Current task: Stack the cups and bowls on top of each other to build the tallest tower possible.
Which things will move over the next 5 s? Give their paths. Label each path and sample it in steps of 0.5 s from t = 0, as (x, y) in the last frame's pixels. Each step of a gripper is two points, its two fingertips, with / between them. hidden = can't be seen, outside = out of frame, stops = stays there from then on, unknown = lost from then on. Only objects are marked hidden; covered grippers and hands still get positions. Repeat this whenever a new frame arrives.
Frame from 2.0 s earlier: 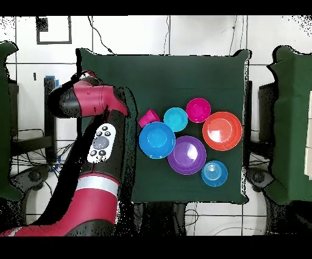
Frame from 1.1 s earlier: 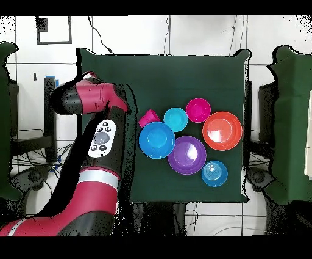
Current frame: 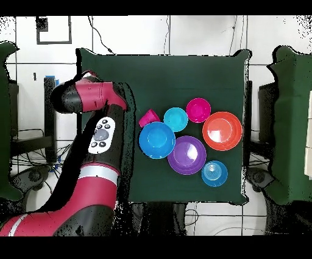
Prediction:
gripper: (100, 74)/(106, 82) (94, 76)/(101, 83) (87, 75)/(94, 82) (86, 74)/(94, 82) (86, 75)/(94, 82) (84, 73)/(91, 80) (82, 73)/(89, 79) (80, 74)/(88, 81) (77, 79)/(84, 86) (74, 81)/(81, 89) (79, 79)/(86, 88)

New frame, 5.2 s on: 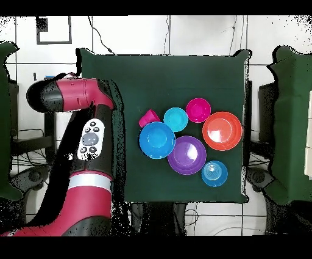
gripper: (81, 79)/(88, 87) (83, 81)/(90, 89) (86, 86)/(93, 94) (86, 90)/(92, 98) (81, 92)/(88, 100) (78, 96)/(85, 104) (85, 101)/(92, 108) (84, 104)/(91, 111) (83, 104)/(90, 110) (90, 102)/(97, 109) (91, 98)/(98, 105)

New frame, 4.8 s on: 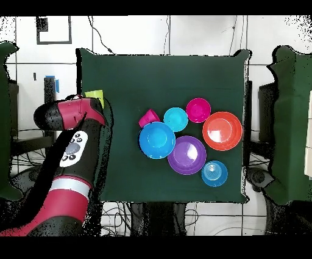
gripper: (91, 99)/(98, 106) (91, 96)/(98, 103) (92, 95)/(99, 102) (92, 95)/(99, 102) (93, 95)/(100, 102) (96, 95)/(103, 102) (99, 95)/(105, 102) (99, 96)/(106, 103) (102, 97)/(108, 104) (102, 96)/(108, 103) (98, 93)/(105, 100)

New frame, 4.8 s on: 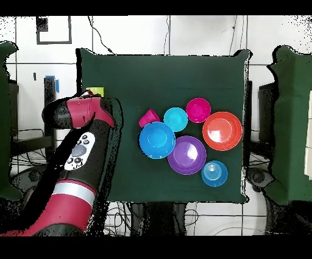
gripper: (101, 95)/(107, 102) (95, 91)/(102, 98) (93, 89)/(101, 96) (91, 90)/(99, 97) (85, 89)/(93, 96) (86, 90)/(93, 96) (89, 92)/(96, 99) (88, 92)/(95, 99) (83, 89)/(91, 96) (85, 85)/(93, 92) (97, 85)/(105, 92)

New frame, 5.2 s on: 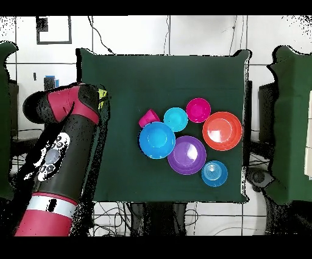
gripper: (100, 88)/(107, 95) (104, 91)/(111, 98) (104, 91)/(111, 98) (102, 92)/(109, 99) (100, 94)/(107, 100) (96, 95)/(103, 102) (90, 96)/(97, 103) (92, 93)/(99, 99) (88, 87)/(95, 94) (84, 85)/(92, 91) (84, 85)/(92, 91)

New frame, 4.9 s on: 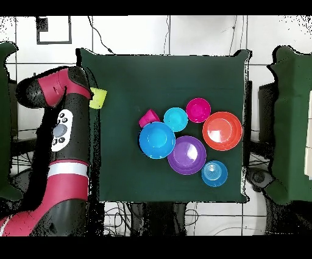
gripper: (84, 85)/(92, 91) (86, 87)/(93, 93) (85, 86)/(93, 93) (85, 86)/(93, 93) (86, 87)/(93, 93) (88, 89)/(95, 95) (90, 91)/(97, 97) (90, 91)/(97, 96) (92, 90)/(99, 96) (95, 89)/(103, 95) (98, 88)/(106, 94)

